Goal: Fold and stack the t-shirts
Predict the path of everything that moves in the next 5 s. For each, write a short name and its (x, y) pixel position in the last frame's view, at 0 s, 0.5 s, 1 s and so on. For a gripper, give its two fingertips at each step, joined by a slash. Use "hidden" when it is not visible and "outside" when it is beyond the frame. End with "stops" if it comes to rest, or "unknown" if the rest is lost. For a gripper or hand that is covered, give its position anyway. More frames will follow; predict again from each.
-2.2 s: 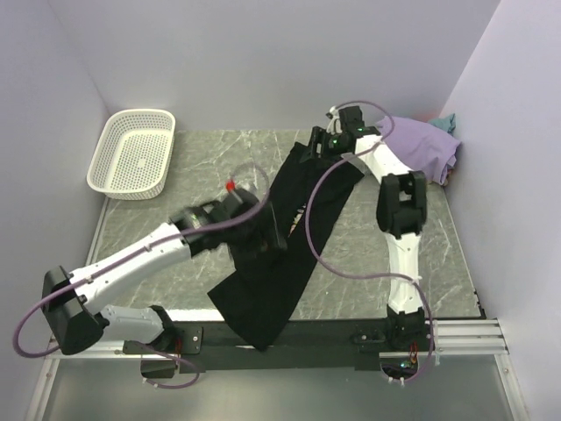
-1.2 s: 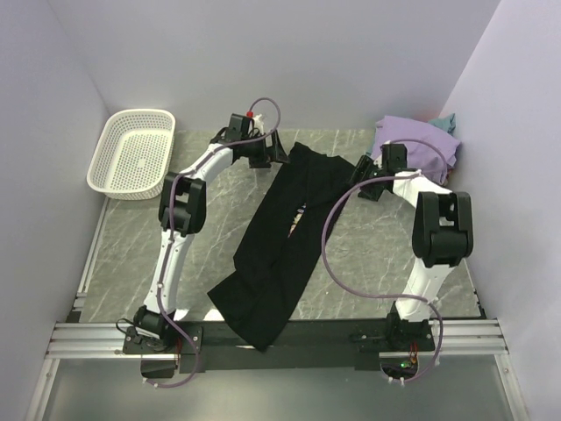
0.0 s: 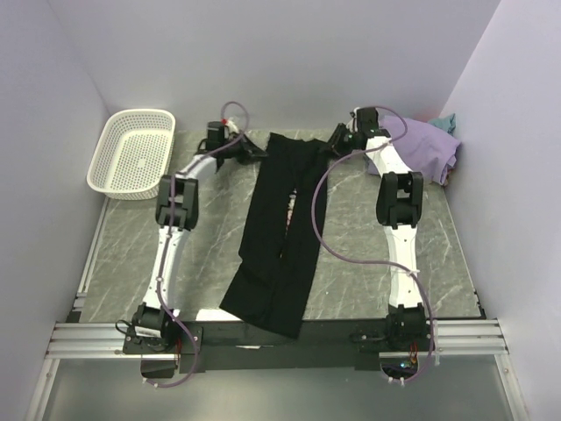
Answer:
black t-shirt: (281, 233) (270, 220) (270, 220) (270, 220) (269, 222) (266, 228) stops
robot's left gripper: (267, 155)/(267, 155) (238, 147)/(246, 133) (253, 218)/(271, 208) (246, 278)/(267, 269) (237, 302)/(263, 292) (230, 315)/(260, 306) (222, 305)/(253, 295) (211, 324)/(240, 312) (218, 327)/(245, 316) (229, 324)/(237, 321) (216, 322)/(245, 310)
robot's right gripper: (319, 152)/(324, 156) (314, 156)/(326, 165) (304, 221)/(319, 226) (295, 267)/(310, 268) (286, 292)/(303, 293) (299, 289)/(318, 293) (308, 298)/(327, 301) (300, 305)/(314, 308) (290, 314)/(300, 316) (292, 316)/(299, 317) (288, 314)/(301, 316)

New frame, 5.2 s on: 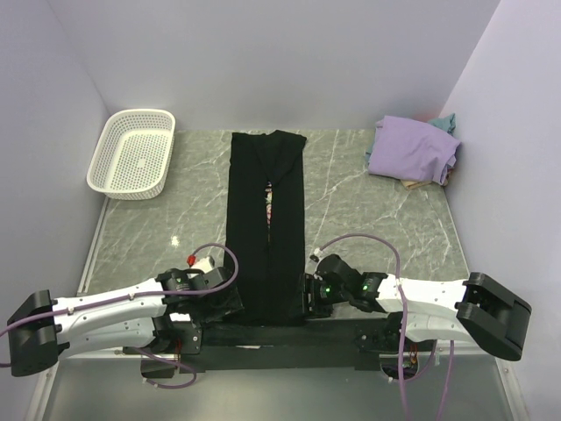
black t-shirt: (266, 230) (266, 230) (268, 232) (269, 231) (268, 213) (268, 207) (267, 202) stops
robot's left gripper: (212, 322)/(242, 309) (234, 313)/(234, 312) (234, 320)/(235, 320) (251, 309)/(251, 309) (241, 260)/(241, 259) (239, 234)/(239, 234) (233, 215)/(233, 214) (230, 210)/(237, 208) (218, 190)/(244, 181) (224, 229)/(250, 222) (233, 215)/(258, 207)
robot's right gripper: (288, 314)/(301, 316) (299, 317)/(300, 318) (309, 316)/(309, 316) (307, 308)/(307, 308) (309, 266)/(309, 266) (302, 231)/(302, 231) (297, 212)/(297, 212) (296, 206)/(297, 206) (299, 191)/(306, 192) (286, 211)/(293, 211) (281, 218)/(288, 218)

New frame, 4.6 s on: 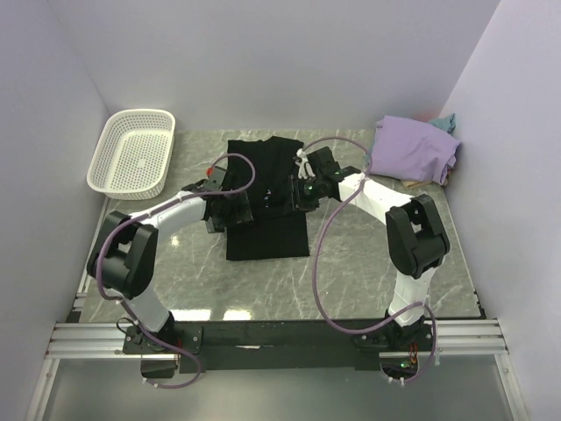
black t-shirt: (266, 199) (266, 198) (265, 198) (265, 198) (265, 198) (265, 198) (265, 198) (264, 203) (262, 216) (264, 234) (268, 240)
robot's left gripper: (225, 230)/(251, 222) (235, 213)/(260, 205) (226, 202)/(251, 195) (227, 191)/(253, 183) (214, 240)/(241, 231) (217, 247)/(241, 237) (224, 241)/(246, 231) (235, 237)/(251, 229) (244, 251)/(245, 251) (236, 277)/(241, 276) (237, 248)/(244, 245)
robot's right gripper: (283, 213)/(290, 213) (280, 216)/(288, 216) (282, 198)/(290, 199) (294, 185)/(302, 185) (305, 222)/(316, 222) (305, 250)/(315, 252) (296, 247)/(305, 250) (290, 246)/(295, 248) (296, 255)/(296, 255) (294, 284)/(294, 284) (299, 262)/(299, 262)

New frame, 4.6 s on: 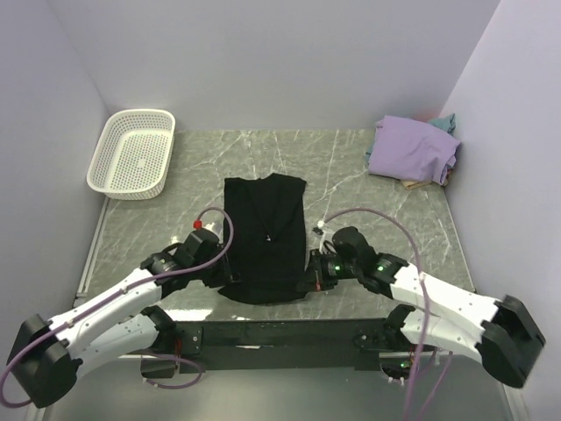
black t-shirt: (265, 239) (269, 240) (272, 240) (275, 245) (275, 245) (275, 245) (275, 245) (275, 246) (282, 251) stops
robot's left gripper: (235, 279)/(241, 278) (240, 241)/(247, 238) (235, 267)/(251, 261) (247, 314)/(263, 307) (258, 328)/(276, 321) (257, 325)/(273, 317) (251, 323)/(263, 317) (251, 318)/(263, 312) (256, 297)/(275, 289) (233, 239)/(247, 226) (243, 212)/(255, 202)
robot's right gripper: (296, 287)/(296, 287) (296, 251)/(296, 251) (303, 260)/(303, 260) (317, 274)/(317, 274) (320, 274)/(320, 274) (320, 275)/(320, 275) (320, 275)/(320, 275) (319, 278)/(320, 278) (325, 249)/(344, 248) (301, 225)/(322, 224) (271, 198)/(288, 197)

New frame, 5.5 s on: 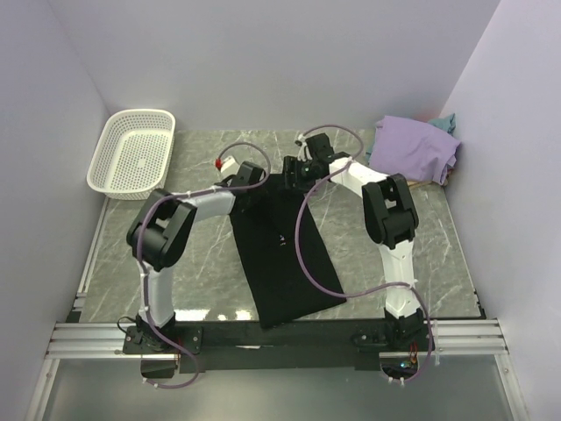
black t-shirt: (282, 251) (282, 241) (280, 234) (280, 234) (280, 234) (280, 234) (280, 234) (281, 235) (282, 235) (284, 227) (285, 215)
robot's left gripper: (249, 200)/(261, 191) (264, 179)/(278, 172) (261, 179)/(276, 173) (234, 199)/(254, 191) (225, 266)/(245, 255) (231, 285)/(247, 276) (237, 294)/(250, 287) (247, 297)/(248, 296) (245, 294)/(246, 294) (252, 270)/(252, 270) (252, 229)/(252, 229)
robot's right gripper: (278, 191)/(293, 193) (291, 185)/(307, 189) (302, 186)/(318, 190) (314, 207)/(332, 212) (314, 268)/(332, 273) (311, 284)/(328, 291) (300, 288)/(316, 295) (305, 294)/(306, 294) (311, 291)/(311, 291) (314, 270)/(314, 270) (318, 237)/(318, 237)

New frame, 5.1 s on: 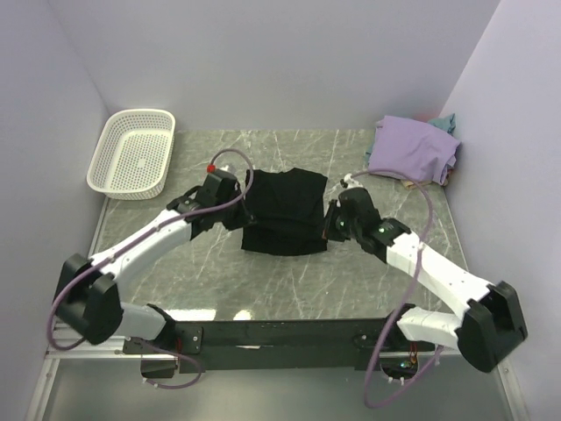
black t-shirt: (285, 212) (283, 204) (283, 196) (289, 186) (294, 178) (297, 176) (296, 176) (293, 175) (293, 175) (292, 175) (287, 175)
robot's left gripper: (255, 220)/(255, 220) (255, 187)/(256, 187) (259, 177)/(259, 177) (268, 158)/(268, 158) (255, 149)/(268, 138) (263, 143)/(275, 135) (288, 166)/(293, 154) (263, 157)/(277, 148) (249, 161)/(267, 154) (240, 176)/(261, 169) (238, 185)/(259, 178)
robot's right gripper: (318, 229)/(318, 229) (310, 191)/(310, 191) (309, 183)/(309, 183) (319, 177)/(319, 177) (325, 152)/(347, 162) (318, 150)/(341, 159) (302, 161)/(322, 169) (320, 165)/(343, 173) (316, 172)/(338, 181) (303, 180)/(321, 190) (303, 199)/(303, 199)

